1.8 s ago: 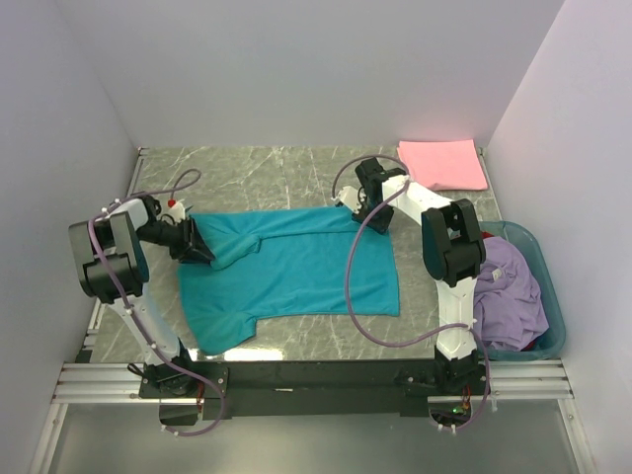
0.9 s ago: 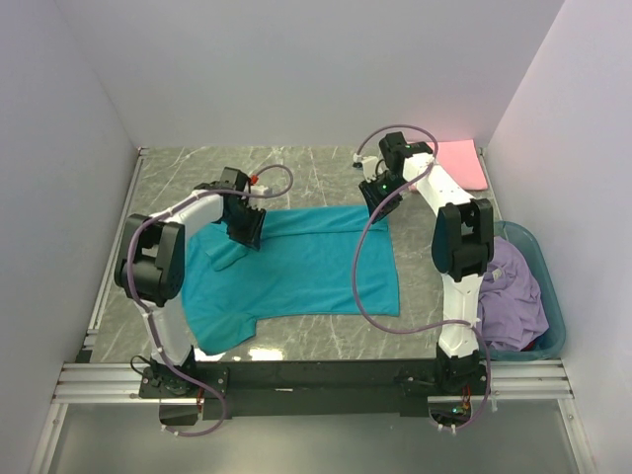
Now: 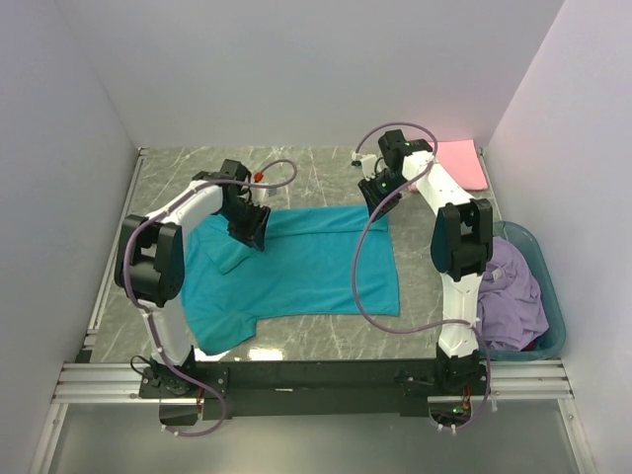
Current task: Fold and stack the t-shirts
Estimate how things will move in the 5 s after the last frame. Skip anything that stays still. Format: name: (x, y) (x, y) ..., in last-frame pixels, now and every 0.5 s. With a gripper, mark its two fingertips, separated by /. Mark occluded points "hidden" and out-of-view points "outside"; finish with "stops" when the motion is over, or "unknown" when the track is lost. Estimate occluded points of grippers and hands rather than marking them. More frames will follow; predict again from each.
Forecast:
teal t-shirt: (280, 271) (282, 270) (288, 265) stops
robot's left gripper: (253, 246)/(263, 249) (208, 222)/(215, 222) (209, 232)/(215, 230) (228, 216)/(241, 217) (250, 227)/(264, 231) (255, 236)/(264, 238) (259, 237)/(259, 237) (259, 237)/(259, 237) (257, 239)/(257, 239) (250, 238)/(255, 240) (215, 232)/(223, 232)
robot's right gripper: (372, 221)/(376, 219) (368, 218)/(368, 218) (372, 212)/(372, 212) (373, 213)/(382, 198) (380, 220)/(385, 211) (382, 219)/(383, 217) (382, 219)/(384, 214) (383, 217)/(386, 212) (385, 215)/(385, 215) (389, 223)/(390, 221) (382, 208)/(386, 203)

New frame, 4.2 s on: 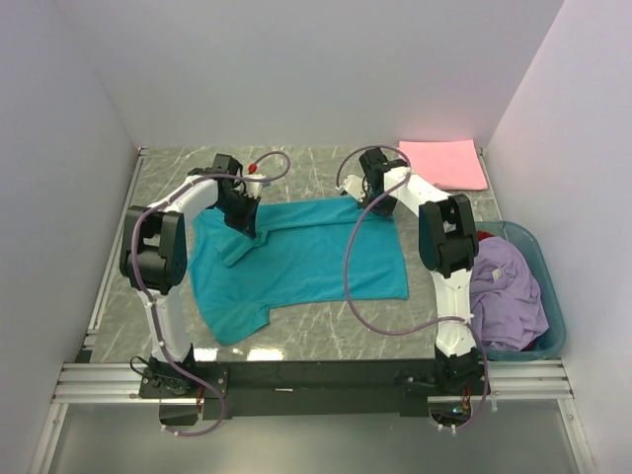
teal t-shirt: (288, 260) (289, 261) (290, 262) (287, 249) (286, 246) (286, 246) (286, 246) (286, 246) (286, 246) (284, 248) (287, 240)
robot's left gripper: (255, 237)/(255, 237) (242, 237)/(250, 239) (213, 235)/(220, 235) (210, 224)/(219, 223) (193, 221)/(210, 232) (200, 278)/(210, 289) (194, 284)/(204, 296) (196, 292)/(202, 302) (206, 300)/(210, 309) (200, 307)/(200, 307) (200, 274)/(200, 274)
robot's right gripper: (388, 217)/(388, 217) (385, 225)/(390, 214) (383, 214)/(384, 212) (379, 202)/(383, 195) (385, 221)/(396, 201) (389, 285)/(392, 275) (388, 290)/(391, 283) (390, 286)/(390, 286) (390, 285)/(390, 285) (390, 283)/(390, 283) (393, 260)/(393, 260)

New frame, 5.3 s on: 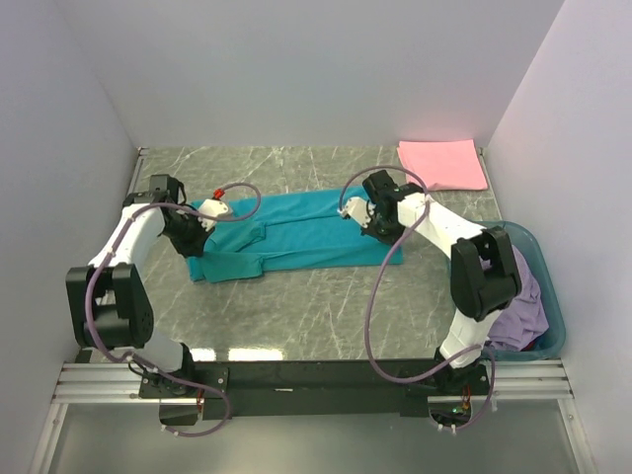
robot's left gripper: (202, 255)/(202, 255) (205, 243)/(205, 243) (205, 238)/(205, 238) (206, 238)/(206, 238) (196, 235)/(207, 245) (191, 256)/(204, 261) (191, 256)/(204, 262) (190, 257)/(205, 264) (191, 258)/(205, 265) (192, 259)/(205, 265) (195, 261)/(197, 262)
robot's right gripper: (392, 244)/(392, 244) (389, 235)/(389, 235) (389, 228)/(389, 228) (387, 228)/(387, 228) (384, 226)/(390, 215) (394, 239)/(403, 235) (388, 246)/(399, 243) (387, 247)/(398, 246) (390, 240)/(400, 239) (392, 244)/(395, 244) (394, 244)/(394, 244)

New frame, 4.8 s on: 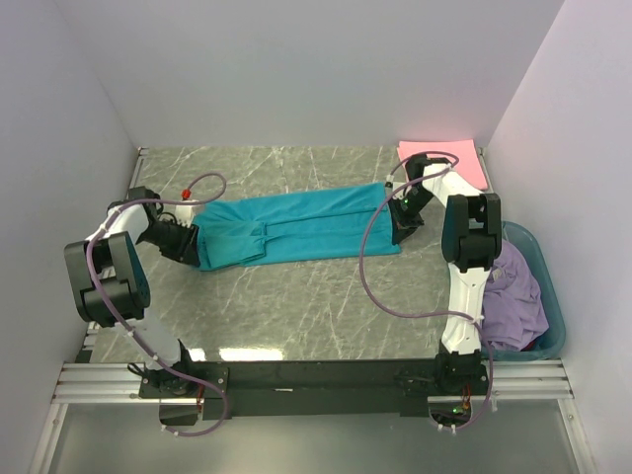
robot's left gripper: (193, 261)/(200, 264) (195, 262)/(195, 262) (194, 260)/(194, 260) (191, 260)/(200, 261) (209, 275)/(219, 276) (218, 276)/(228, 276) (225, 259)/(225, 259) (232, 223)/(232, 223) (224, 213)/(229, 210) (252, 224)/(256, 224) (252, 230)/(260, 229)
robot's right gripper: (394, 244)/(394, 244) (397, 247)/(397, 247) (403, 245)/(403, 245) (397, 249)/(409, 247) (378, 232)/(385, 229) (376, 235)/(386, 225) (377, 237)/(386, 227) (378, 234)/(388, 225) (379, 234)/(390, 225) (374, 215)/(382, 210) (367, 208)/(375, 202)

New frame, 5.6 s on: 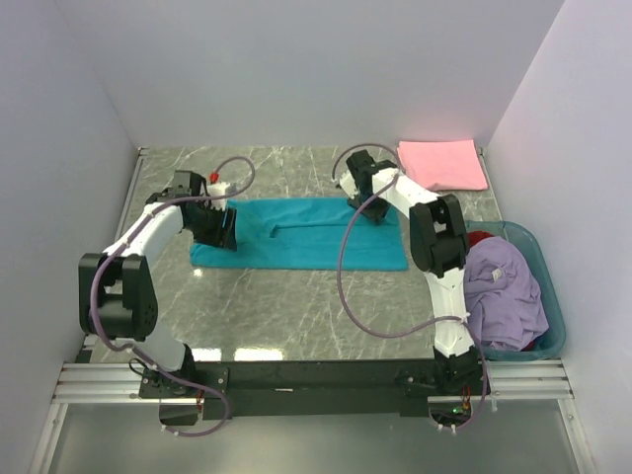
teal t-shirt: (300, 233) (310, 248) (301, 243) (299, 246) (290, 260) (285, 253) (285, 244) (290, 241) (295, 239) stops
robot's left gripper: (221, 246)/(236, 248) (220, 242)/(231, 243) (226, 181)/(243, 183) (227, 201)/(243, 203) (250, 225)/(262, 225) (265, 216)/(271, 215) (267, 208)/(273, 205) (269, 207)/(275, 204) (265, 203)/(281, 194) (204, 126)/(233, 140) (234, 277)/(240, 302)
robot's right gripper: (377, 224)/(382, 218) (384, 267)/(388, 261) (361, 276)/(365, 269) (361, 287)/(364, 282) (328, 325)/(331, 318) (332, 229)/(338, 225) (313, 218)/(319, 217) (325, 201)/(330, 201) (328, 190)/(341, 190) (323, 155)/(348, 130) (349, 297)/(352, 270)

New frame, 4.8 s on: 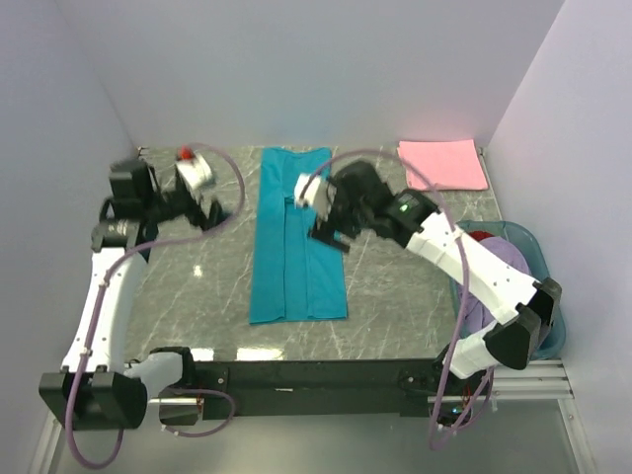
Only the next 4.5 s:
teal t-shirt: (297, 238) (297, 238) (297, 238) (297, 238) (295, 241) (295, 229) (295, 219) (295, 211) (295, 207) (295, 205)
robot's left gripper: (216, 183)/(236, 212) (247, 313)/(246, 330) (255, 318)/(253, 329) (257, 316)/(256, 327) (254, 323)/(254, 323) (254, 289)/(254, 289) (256, 243)/(256, 243) (255, 222)/(255, 222) (256, 214)/(256, 214) (250, 198)/(256, 218)
robot's right gripper: (328, 239)/(339, 207) (351, 317)/(351, 301) (340, 323)/(338, 307) (335, 315)/(335, 311) (338, 316)/(338, 316) (337, 282)/(337, 282) (333, 246)/(333, 246) (326, 221)/(326, 221) (328, 215)/(328, 215) (327, 211)/(331, 195)

